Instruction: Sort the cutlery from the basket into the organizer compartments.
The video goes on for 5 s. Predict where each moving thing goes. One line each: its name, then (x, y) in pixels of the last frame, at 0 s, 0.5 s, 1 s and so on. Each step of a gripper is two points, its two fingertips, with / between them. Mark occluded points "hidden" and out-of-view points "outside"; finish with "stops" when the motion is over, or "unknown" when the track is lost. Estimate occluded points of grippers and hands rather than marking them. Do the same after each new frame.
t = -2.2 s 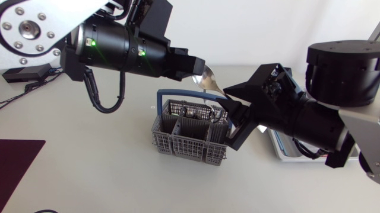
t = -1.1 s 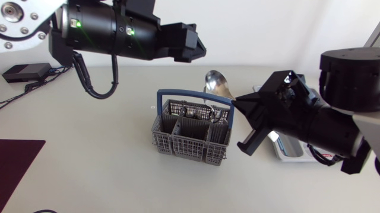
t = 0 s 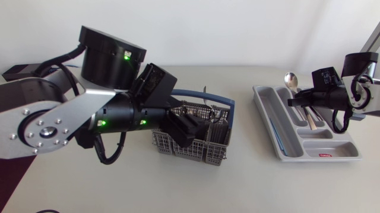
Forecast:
large metal spoon: (301, 99) (295, 99) (289, 102) (289, 107) stops
large metal spoon: (212, 128) (212, 128) (212, 128) (212, 128) (212, 128) (212, 128) (212, 128) (212, 127) (212, 127) (209, 123) (207, 106)
robot's left gripper: (181, 108)/(205, 129) (194, 110)/(216, 132) (199, 112)/(220, 133) (204, 111)/(225, 132) (206, 114)/(224, 131) (210, 114)/(221, 124) (218, 115)/(221, 118) (218, 117)/(219, 118) (221, 125)/(222, 126) (219, 117)/(220, 119) (218, 92)/(220, 93)
robot's right gripper: (295, 97)/(295, 97) (290, 98)/(291, 98) (286, 103)/(286, 103) (282, 108)/(289, 108) (281, 104)/(297, 103) (280, 99)/(302, 96) (280, 101)/(301, 99) (278, 102)/(300, 99) (275, 102)/(296, 99) (271, 99)/(293, 94) (257, 100)/(278, 87)

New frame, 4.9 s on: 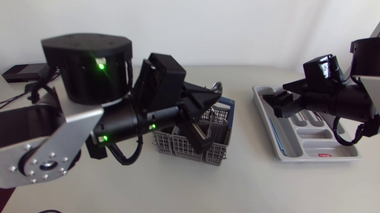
large metal spoon: (205, 109) (211, 91) (219, 101) (224, 105) (225, 106) (226, 106) (268, 96) (302, 86) (300, 92) (288, 102) (288, 105)
robot's left gripper: (219, 99)/(220, 100) (219, 84)/(220, 85) (228, 90)/(228, 90) (232, 89)/(232, 89) (232, 88)/(233, 88) (228, 82)/(233, 81) (181, 57)/(198, 50) (151, 56)/(174, 60) (141, 67)/(165, 74) (135, 74)/(159, 83) (133, 91)/(155, 102)
robot's right gripper: (260, 98)/(281, 88) (240, 119)/(255, 100) (227, 132)/(236, 110) (218, 128)/(225, 110) (216, 122)/(218, 115) (217, 118)/(218, 118) (261, 103)/(261, 103) (299, 90)/(299, 90) (298, 93)/(298, 93) (287, 101)/(287, 101) (284, 108)/(291, 107)

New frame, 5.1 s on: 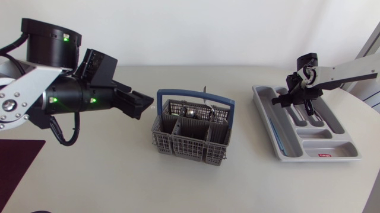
metal fork: (211, 111) (211, 111) (211, 111) (210, 113) (209, 114) (208, 115) (208, 120) (209, 131) stops
robot's left gripper: (131, 94)/(154, 106) (137, 117)/(157, 132) (147, 134)/(155, 141) (159, 146)/(160, 147) (149, 134)/(150, 134) (147, 124)/(148, 124) (150, 114)/(151, 115) (160, 110)/(160, 111) (149, 108)/(150, 109) (155, 121)/(156, 122) (155, 124)/(156, 124)
robot's right gripper: (284, 106)/(294, 105) (269, 94)/(286, 90) (247, 98)/(252, 96) (230, 106)/(231, 106) (225, 112)/(225, 112) (229, 114)/(229, 114) (219, 126)/(219, 126) (217, 140)/(217, 139) (219, 127)/(226, 122) (212, 131)/(221, 125) (201, 131)/(209, 124)

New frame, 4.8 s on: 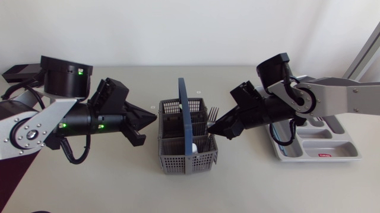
metal fork: (209, 132) (205, 133) (203, 133) (201, 133) (202, 131) (198, 121) (233, 97) (280, 75) (300, 86) (315, 96) (304, 103)
robot's right gripper: (206, 132)/(214, 125) (197, 133)/(204, 126) (193, 132)/(197, 128) (191, 133)/(195, 130) (194, 131)/(196, 129) (197, 121)/(198, 121) (225, 99)/(226, 98) (276, 76)/(277, 76) (314, 82)/(315, 82) (312, 98)/(313, 98) (300, 108)/(301, 108)

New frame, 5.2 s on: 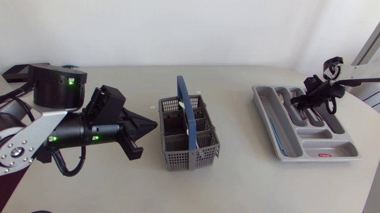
robot's left gripper: (156, 129)/(157, 130) (157, 126)/(158, 128) (152, 113)/(153, 113) (159, 108)/(160, 108) (174, 103)/(175, 103) (148, 102)/(149, 102) (153, 150)/(154, 151) (156, 160)/(156, 162) (151, 148)/(152, 149) (152, 129)/(153, 130) (155, 122)/(155, 123)
robot's right gripper: (297, 110)/(298, 110) (296, 95)/(307, 93) (249, 117)/(255, 114) (222, 133)/(223, 132) (207, 154)/(208, 154) (233, 113)/(234, 113) (226, 100)/(227, 100) (216, 104)/(217, 104) (218, 112)/(219, 112) (225, 124)/(226, 124) (237, 125)/(239, 124)

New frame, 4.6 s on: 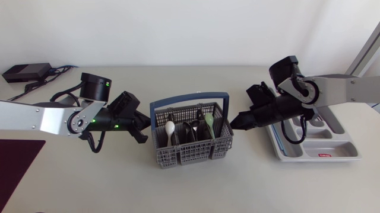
small metal spoon: (191, 134) (191, 134) (191, 134) (191, 134) (191, 134) hidden hidden hidden hidden hidden (206, 102)
robot's left gripper: (154, 125)/(155, 126) (150, 120)/(151, 120) (156, 114)/(159, 120) (184, 129)/(186, 142) (189, 123)/(188, 135) (189, 124)/(186, 136) (190, 128)/(188, 135) (191, 130)/(191, 132) (190, 127)/(190, 127) (191, 114)/(191, 114) (200, 80)/(200, 80)
robot's right gripper: (227, 128)/(228, 128) (240, 122)/(243, 121) (243, 131)/(250, 126) (247, 138)/(255, 131) (247, 139)/(256, 132) (250, 139)/(258, 132) (250, 140)/(258, 133) (251, 140)/(259, 133) (252, 141)/(260, 133) (251, 139)/(260, 131) (247, 133)/(256, 122)

